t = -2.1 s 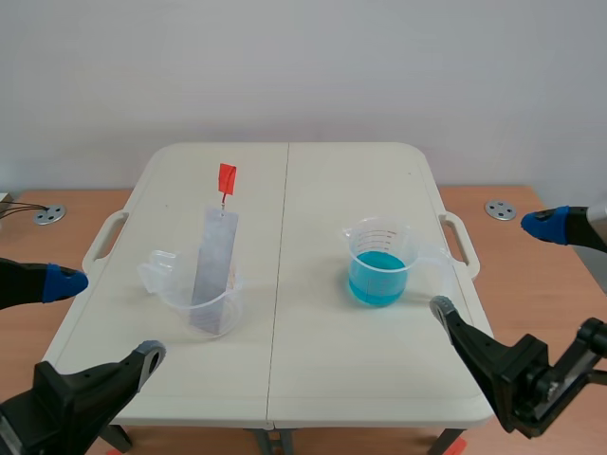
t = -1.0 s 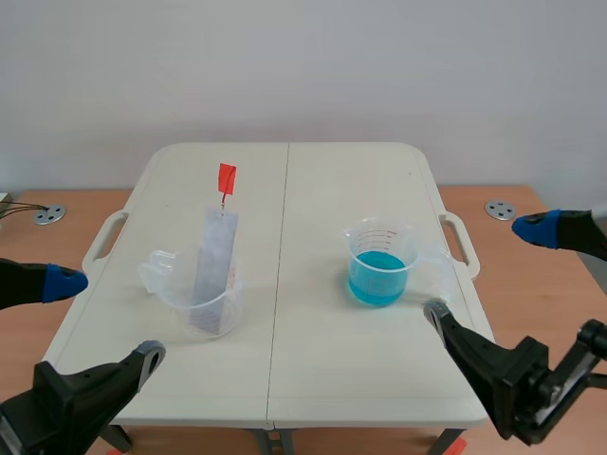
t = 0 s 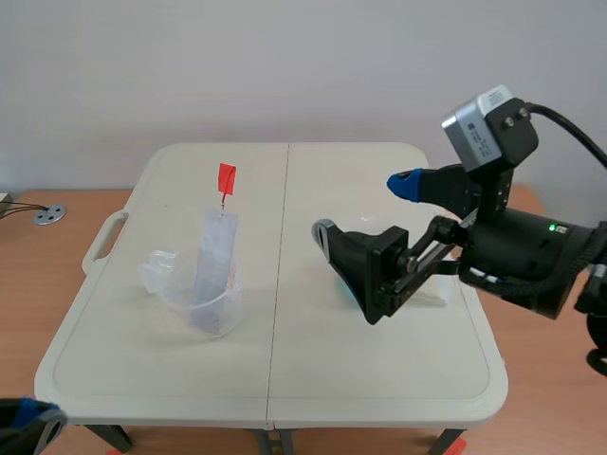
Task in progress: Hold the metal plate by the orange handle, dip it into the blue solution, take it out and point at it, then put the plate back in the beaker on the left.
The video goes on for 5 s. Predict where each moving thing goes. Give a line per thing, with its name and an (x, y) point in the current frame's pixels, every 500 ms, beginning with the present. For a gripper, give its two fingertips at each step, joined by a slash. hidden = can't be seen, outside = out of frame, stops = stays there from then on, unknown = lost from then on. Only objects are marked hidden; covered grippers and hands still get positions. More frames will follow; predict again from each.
metal plate with orange handle: (215, 259) (215, 259) (215, 259) (215, 259) (215, 259) (212, 260) (209, 260) (195, 259) (185, 243) (183, 212) (215, 161)
robot's left gripper: (61, 413)/(61, 413) outside outside outside stops
robot's right gripper: (327, 229)/(395, 188) (269, 209)/(334, 178) (228, 184)/(292, 163) (172, 184)/(238, 168) (177, 187)/(226, 176) (191, 189)/(215, 185) (214, 181)/(216, 181) (187, 185)/(188, 185) (163, 164)/(165, 164) (157, 147)/(159, 146) (182, 58)/(184, 57)

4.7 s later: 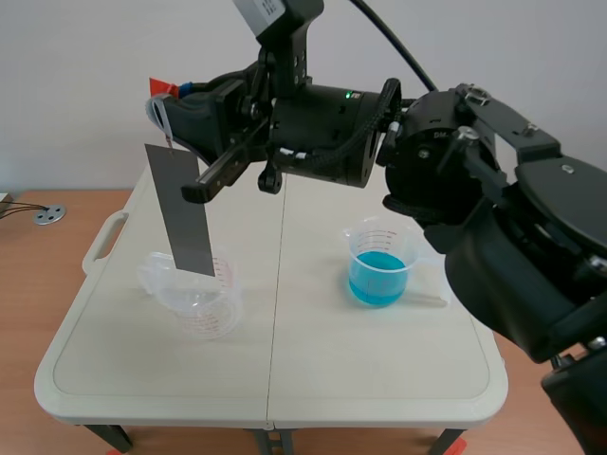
metal plate with orange handle: (182, 195) (236, 138) (331, 121) (388, 109) (396, 114) stops
robot's left gripper: outside outside outside (30, 303)/(30, 303) (140, 226)/(140, 226) (235, 205)/(235, 205) (289, 206)/(289, 206) (311, 189)/(311, 189) (311, 190)/(311, 190) (310, 192)/(310, 192) (189, 196)/(189, 196)
robot's right gripper: (157, 110)/(159, 109) (227, 30)/(229, 29) (335, 14)/(337, 13) outside (411, 5)/(413, 4) stops

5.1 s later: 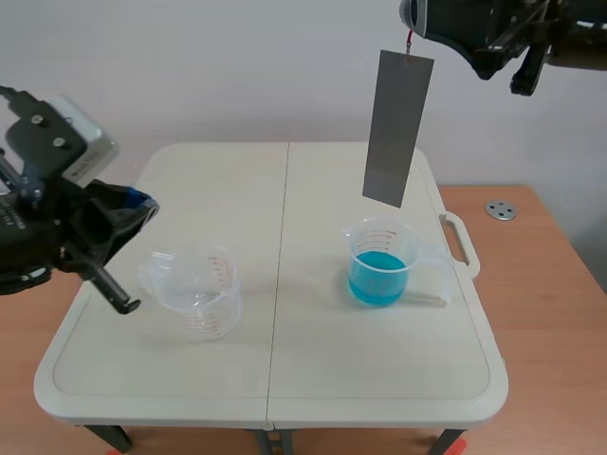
metal plate with orange handle: (398, 113) (407, 126) (393, 146) (382, 164) (400, 190) (401, 216) (395, 227) (391, 233) stops
robot's left gripper: (154, 205)/(154, 205) outside outside outside outside outside stops
robot's right gripper: (412, 6)/(414, 5) (422, 26)/(423, 26) (409, 58)/(410, 57) (397, 85)/(398, 84) (408, 112)/(409, 112) (405, 152)/(406, 152) (396, 173)/(397, 172) (400, 176)/(401, 175) stops

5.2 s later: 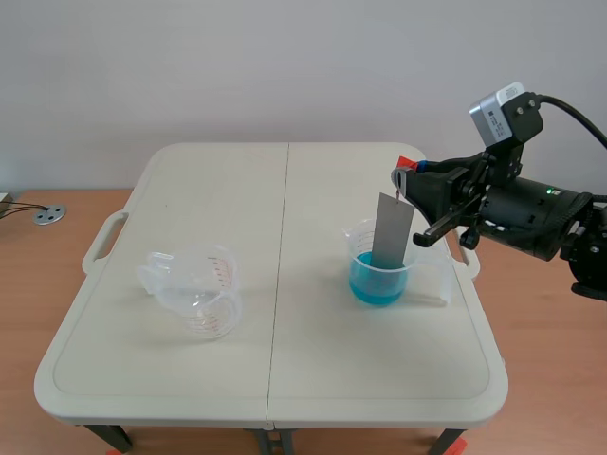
metal plate with orange handle: (392, 232) (392, 232) (397, 208) (396, 177) (412, 148) (411, 128) stops
robot's left gripper: outside outside outside outside outside (13, 318)/(13, 318) (117, 229)/(117, 229) (244, 205)/(244, 205) (330, 221)/(330, 221) (363, 196)/(363, 196) (352, 225)/(352, 225)
robot's right gripper: (400, 175)/(401, 175) (400, 174)/(402, 173) (408, 142)/(409, 141) (410, 107)/(412, 106) (428, 66)/(430, 65) (429, 34)/(431, 33) (431, 29)/(433, 28) stops

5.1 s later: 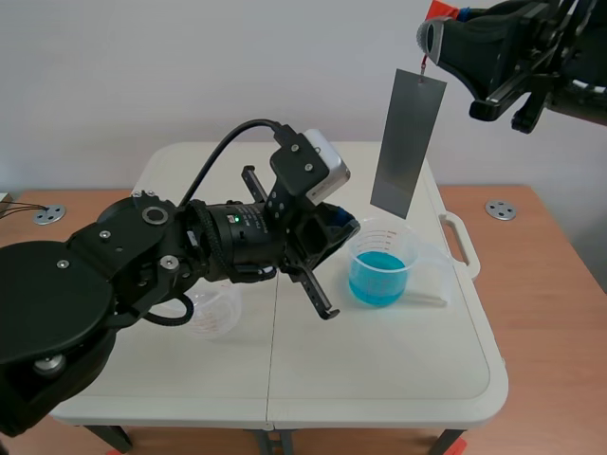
metal plate with orange handle: (410, 127) (410, 128) (411, 129) (411, 130) (379, 110) (347, 89) (315, 69) (238, 89) (166, 120) (143, 138) (154, 174)
robot's left gripper: (353, 225)/(353, 225) (353, 225)/(353, 225) (309, 223)/(309, 223) (146, 276)/(146, 276) (12, 427)/(12, 427) outside outside outside outside outside outside
robot's right gripper: (431, 29)/(433, 28) (431, 30)/(433, 29) (431, 32)/(433, 31) (431, 33)/(432, 32) (432, 23)/(433, 23) outside outside outside (119, 5)/(122, 3) (101, 29)/(103, 27) (112, 90)/(114, 89)

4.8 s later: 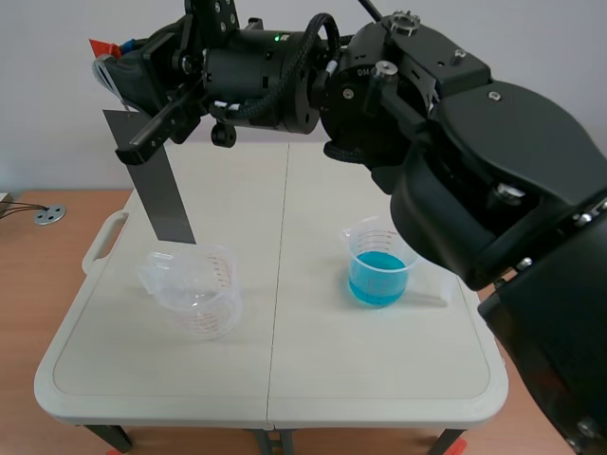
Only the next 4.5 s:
metal plate with orange handle: (151, 162) (158, 192) (169, 218) (180, 244) (191, 269) (193, 268) (197, 267) (203, 263) (209, 259) (212, 257)
robot's left gripper: outside outside outside outside outside outside outside outside outside outside/(7, 324)
robot's right gripper: (107, 67)/(109, 65) (116, 111)/(117, 110) (123, 148)/(125, 147) (147, 170)/(149, 168) (167, 202)/(168, 201) (173, 212)/(175, 210) (155, 230)/(198, 196) (197, 181)/(262, 152) (264, 165)/(330, 128) (359, 199)/(423, 158)

